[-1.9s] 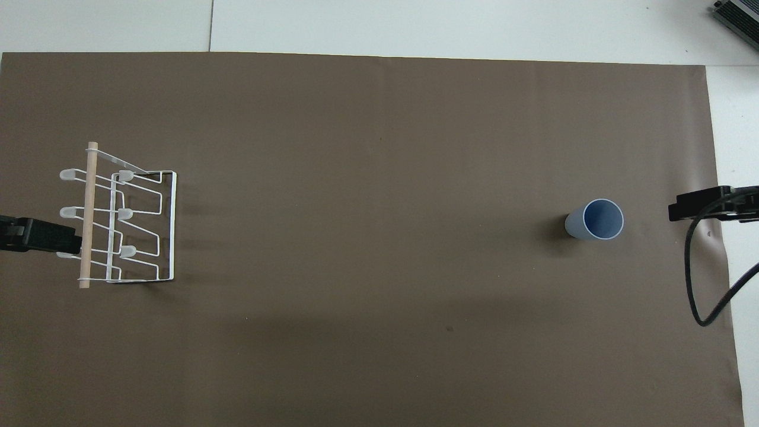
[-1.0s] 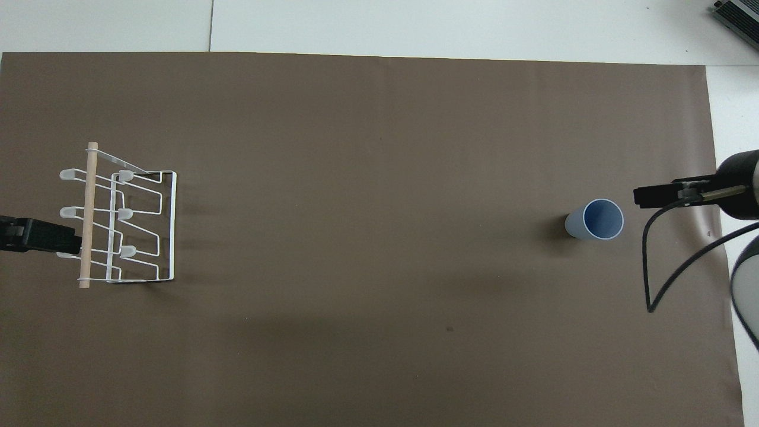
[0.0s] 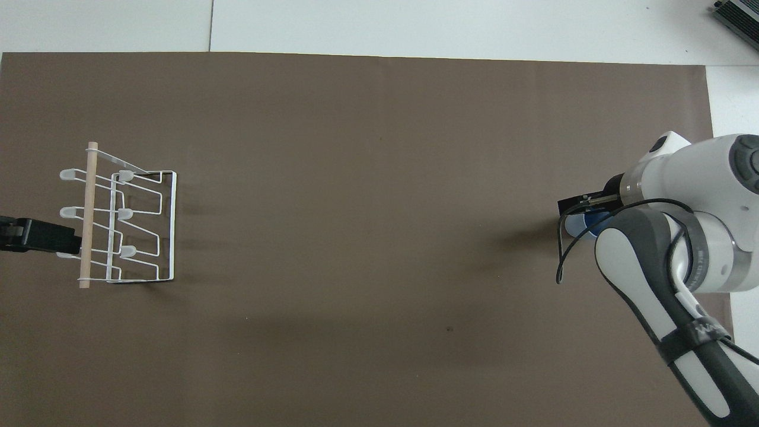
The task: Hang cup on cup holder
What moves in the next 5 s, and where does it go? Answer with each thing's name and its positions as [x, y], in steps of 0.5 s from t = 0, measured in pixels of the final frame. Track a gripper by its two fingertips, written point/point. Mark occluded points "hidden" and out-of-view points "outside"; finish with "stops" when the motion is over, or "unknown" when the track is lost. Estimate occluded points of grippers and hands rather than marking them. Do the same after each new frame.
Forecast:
light blue cup: [594, 221] [594, 221] [594, 221] [592, 220] [605, 211] [626, 203] [605, 206] [502, 226] [392, 246] [376, 248] [337, 259]
robot's left gripper: [66, 245]/outside [66, 245]/outside [66, 245]/outside [66, 245]/outside [64, 246]/outside [66, 246]/outside [73, 247]/[2, 248] [103, 241]/[45, 276] [138, 214]/[111, 276] [148, 181]/[144, 255] [201, 193]/[195, 267]
robot's right gripper: [607, 203]/[563, 209] [603, 208]/[559, 212] [596, 217]/[554, 220] [575, 220]/[568, 220] [580, 219]/[577, 219] [639, 193]/[635, 194] [599, 211]/[595, 212] [491, 230]/[488, 231] [375, 246]/[371, 246] [361, 247]/[357, 247] [325, 257]/[321, 257]

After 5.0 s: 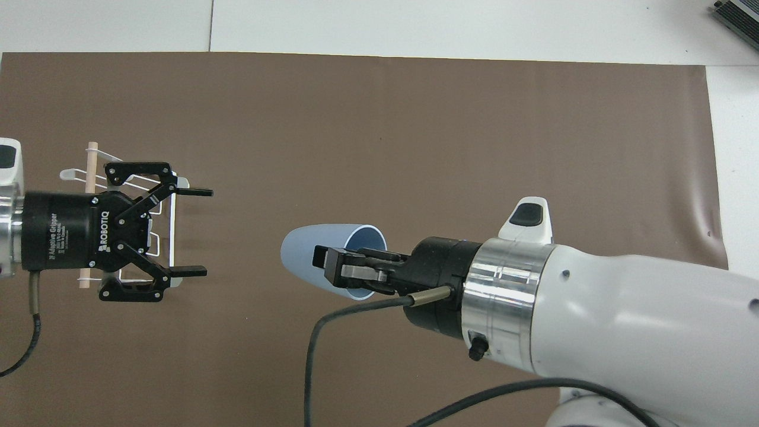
light blue cup: [334, 260] [297, 263] [286, 266] [284, 270] [283, 270] [283, 270] [274, 272] [242, 269] [196, 258] [152, 224] [126, 199]
robot's left gripper: [205, 193]/[199, 267] [238, 193]/[234, 268] [251, 205]/[244, 279] [266, 216]/[256, 291] [270, 229]/[262, 291] [271, 233]/[263, 288] [263, 236]/[254, 290] [234, 237]/[223, 287] [183, 225]/[165, 270] [130, 191]/[106, 233] [91, 157]/[60, 195]
robot's right gripper: [321, 257]/[317, 257] [275, 262]/[271, 261] [271, 263]/[267, 263] [268, 267]/[264, 266] [267, 267]/[263, 266] [267, 267]/[263, 267] [278, 269]/[251, 266] [318, 262]/[251, 270] [424, 228]/[373, 267] [519, 245]/[465, 274] [613, 245]/[551, 261]

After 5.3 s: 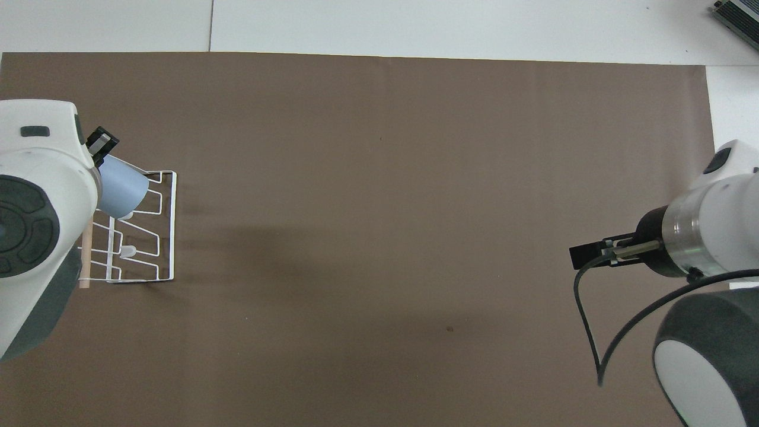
light blue cup: [113, 185] [101, 175] [94, 171] [91, 169] [95, 171] [115, 177] [140, 184] stops
robot's left gripper: [92, 148]/[57, 182] [88, 142]/[53, 173] [76, 134]/[42, 166] [89, 142]/[59, 175] [93, 146]/[63, 178] [99, 148]/[70, 179] [106, 145]/[67, 186] [113, 128]/[74, 169] [141, 115]/[102, 157] [142, 141]/[80, 164] [137, 176]/[72, 181]
robot's right gripper: [642, 246]/[579, 257] [656, 246]/[592, 253] [656, 246]/[592, 254] [655, 250]/[590, 250] [663, 249]/[598, 247] [702, 242]/[636, 243] [707, 244]/[643, 245] [706, 245]/[642, 246] [715, 246]/[652, 247] stops

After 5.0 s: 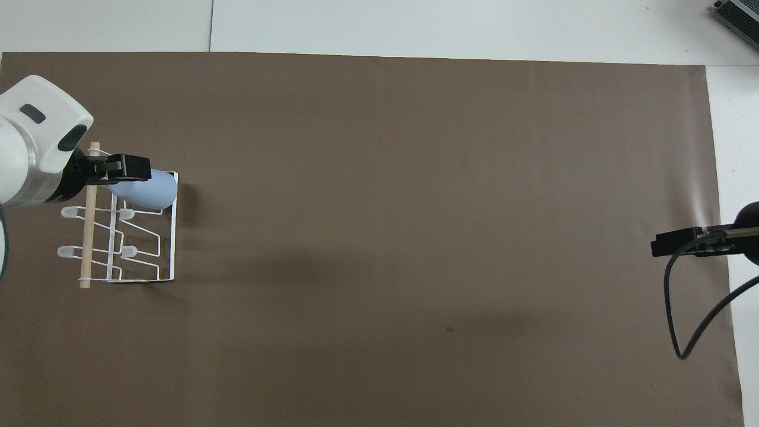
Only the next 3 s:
robot's left gripper: [137, 172]/[72, 179] [114, 202]/[46, 199] [104, 208]/[38, 206] [88, 198]/[21, 198] [92, 203]/[24, 202] stops

